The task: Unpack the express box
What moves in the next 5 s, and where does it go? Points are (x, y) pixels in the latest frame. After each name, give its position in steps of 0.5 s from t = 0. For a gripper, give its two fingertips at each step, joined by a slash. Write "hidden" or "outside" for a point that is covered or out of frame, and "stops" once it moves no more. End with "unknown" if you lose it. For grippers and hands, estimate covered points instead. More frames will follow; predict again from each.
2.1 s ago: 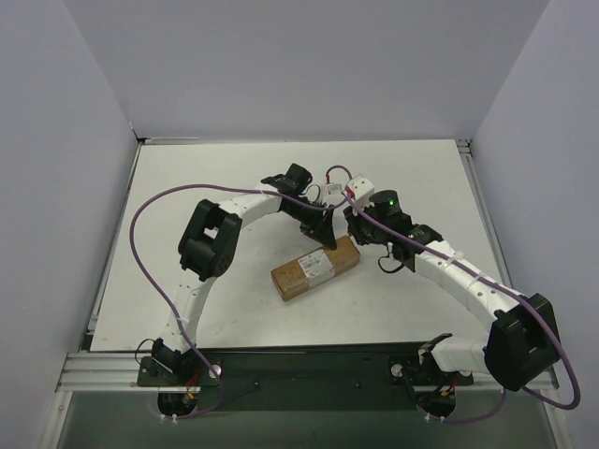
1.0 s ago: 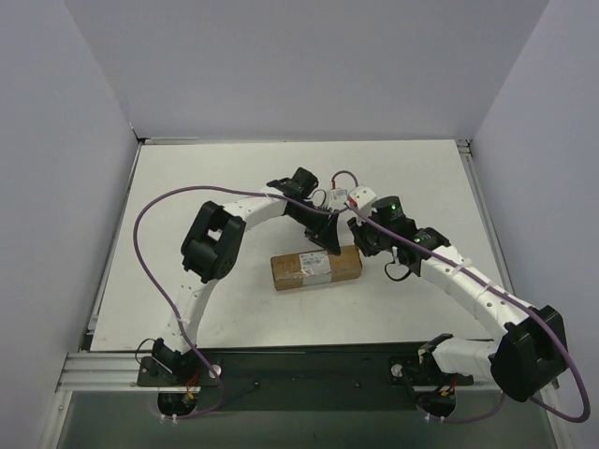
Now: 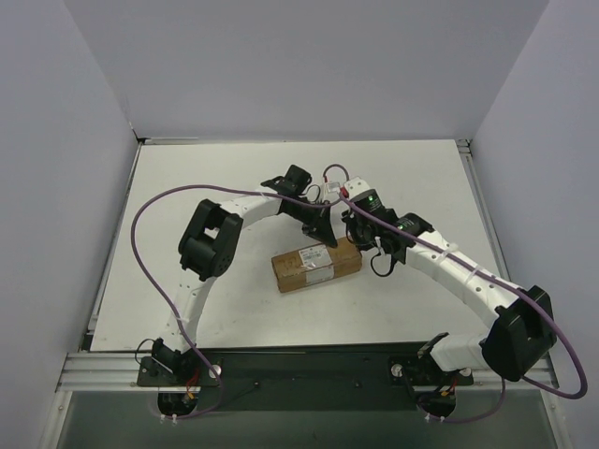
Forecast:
robot's left gripper: (336, 245)/(336, 245) (336, 244)/(336, 244) (336, 244)/(336, 244) (335, 244)/(335, 244) (336, 244)/(336, 244) (336, 244)/(336, 244) (332, 232)/(341, 233) (298, 201)/(311, 211) (285, 212)/(296, 224) (302, 241)/(304, 268) (312, 242)/(316, 270)
robot's right gripper: (357, 238)/(363, 235) (356, 228)/(363, 226) (351, 222)/(358, 220) (351, 227)/(357, 225) (353, 235)/(359, 232) (360, 251)/(366, 248) (391, 228)/(397, 225) (395, 257)/(398, 249) (396, 304)/(399, 268) (368, 270)/(388, 246) (351, 251)/(375, 240)

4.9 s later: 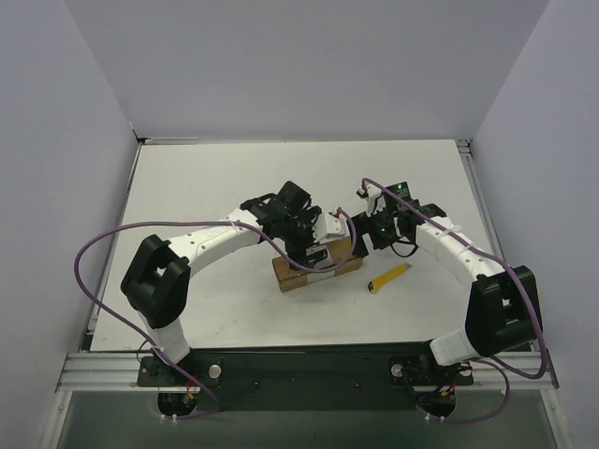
robot's left gripper: (310, 239)/(313, 267) (315, 245)/(319, 273) (314, 240)/(322, 262) (309, 237)/(319, 252) (301, 250)/(313, 251) (297, 239)/(307, 236) (299, 244)/(307, 243) (296, 246)/(302, 243) (293, 233)/(294, 233) (293, 245)/(299, 246) (294, 235)/(302, 235)
robot's right gripper: (353, 252)/(376, 240) (348, 248)/(372, 240) (354, 248)/(378, 240) (341, 266)/(358, 251) (334, 251)/(349, 238) (326, 240)/(332, 235) (326, 246)/(331, 241) (327, 247)/(332, 242) (331, 249)/(335, 244) (339, 247)/(344, 242) (339, 247)/(343, 242)

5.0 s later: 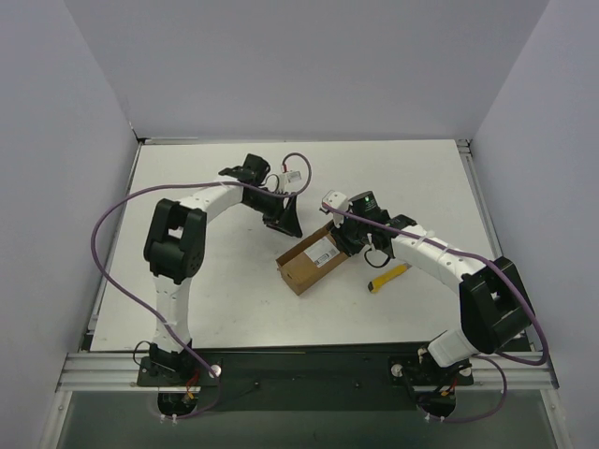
brown cardboard box: (314, 258) (314, 256) (317, 232) (326, 237) (328, 225) (327, 223) (328, 230) (328, 226) (325, 231) stops
robot's left gripper: (294, 235)/(302, 236) (304, 250)/(306, 250) (303, 222)/(303, 222) (308, 222)/(308, 222) (315, 208)/(315, 208) (315, 208)/(315, 208) (311, 213)/(311, 213) (308, 204)/(308, 203) (298, 218)/(300, 218) (304, 217)/(306, 217) (304, 217)/(305, 218)
robot's right gripper: (339, 247)/(343, 242) (339, 247)/(343, 242) (378, 260)/(384, 254) (344, 231)/(348, 219) (344, 258)/(345, 238) (346, 251)/(341, 230) (339, 240)/(333, 223) (345, 247)/(336, 232) (348, 253)/(337, 237) (354, 261)/(336, 244) (350, 261)/(334, 248)

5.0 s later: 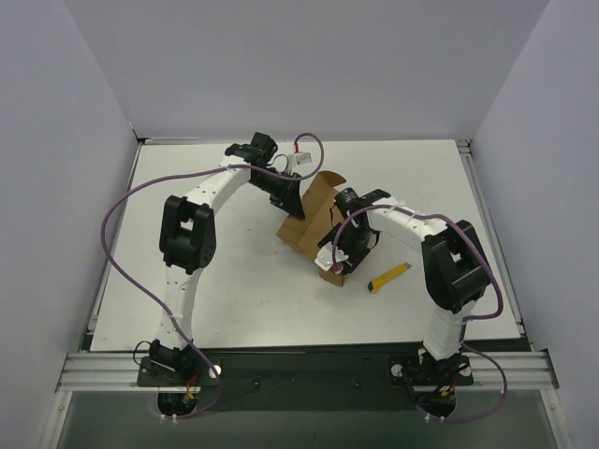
brown cardboard box: (327, 231) (325, 231) (325, 234) (330, 238) (330, 239) (330, 239) (328, 237) (315, 234) (311, 239) (310, 242) (304, 239)
white carton with black line pattern: (343, 254) (341, 255) (342, 256) (345, 263) (347, 262) (348, 260) (338, 228) (384, 207) (423, 225) (431, 235) (431, 235)
robot's left gripper: (304, 217)/(305, 218) (303, 218)/(304, 218) (303, 219)/(304, 220) (308, 222)/(309, 223) (307, 222)/(308, 222) (307, 221)/(308, 221) (306, 219)/(307, 220) (293, 209)/(294, 209) (289, 218)/(290, 218) (289, 216)/(294, 218) (282, 186)/(295, 192)
robot's right gripper: (350, 261)/(334, 248) (348, 260)/(337, 247) (350, 254)/(343, 242) (351, 268)/(338, 253) (359, 277)/(336, 254) (354, 273)/(340, 258) (340, 235)/(336, 214) (377, 188)/(394, 185) (427, 213)/(447, 219) (425, 203)/(460, 210) (418, 198)/(456, 198)

